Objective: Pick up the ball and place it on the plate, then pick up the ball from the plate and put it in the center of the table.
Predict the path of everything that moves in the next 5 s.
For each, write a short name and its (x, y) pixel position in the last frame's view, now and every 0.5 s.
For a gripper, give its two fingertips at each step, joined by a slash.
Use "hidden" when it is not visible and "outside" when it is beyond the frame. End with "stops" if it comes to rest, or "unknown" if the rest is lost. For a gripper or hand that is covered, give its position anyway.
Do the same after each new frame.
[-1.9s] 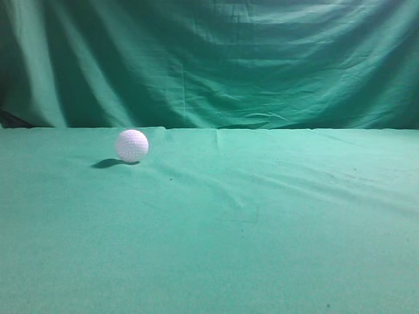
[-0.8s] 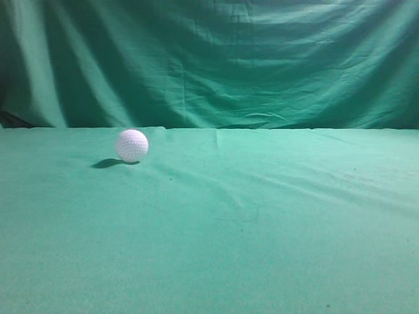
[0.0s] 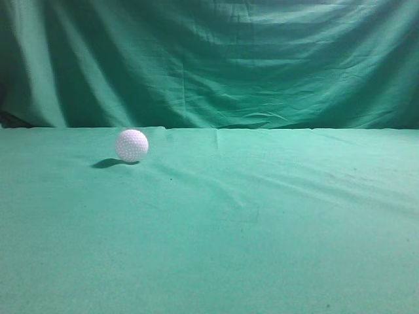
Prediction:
white dimpled ball: (132, 146) (132, 146) (132, 146) (132, 146) (132, 146) (132, 146) (132, 146) (132, 146) (132, 146) (129, 135) (121, 67)
left black gripper: outside outside outside (98, 14)/(104, 12) (91, 30)/(96, 30) (86, 61)/(92, 61) (104, 99)/(115, 101) (106, 119)/(147, 126) (111, 141)/(157, 149) (122, 142)/(147, 147) (116, 75)/(141, 77)

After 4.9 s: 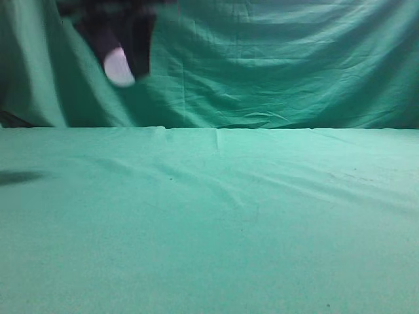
white dimpled ball: (121, 67) hidden hidden hidden hidden hidden (105, 166) (186, 171) (283, 176) (343, 179) (357, 179)

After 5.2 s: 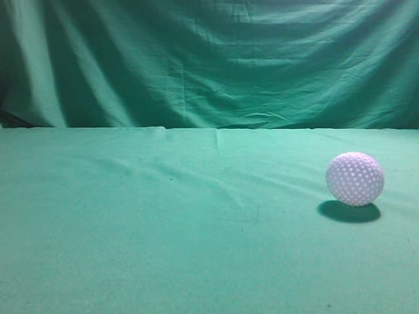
white dimpled ball: (355, 179) (355, 179) (355, 179) (355, 179) (355, 179) (342, 153) (234, 31) (154, 97) (141, 122) (137, 136) (134, 145)
right black gripper: outside outside (399, 48)/(414, 50) (346, 138)/(395, 132) (327, 187)/(382, 171) (317, 167)/(362, 152) (214, 35)/(250, 36) (135, 102)/(166, 102) (122, 78)/(150, 79) (117, 36)/(143, 40) (114, 7)/(137, 14)

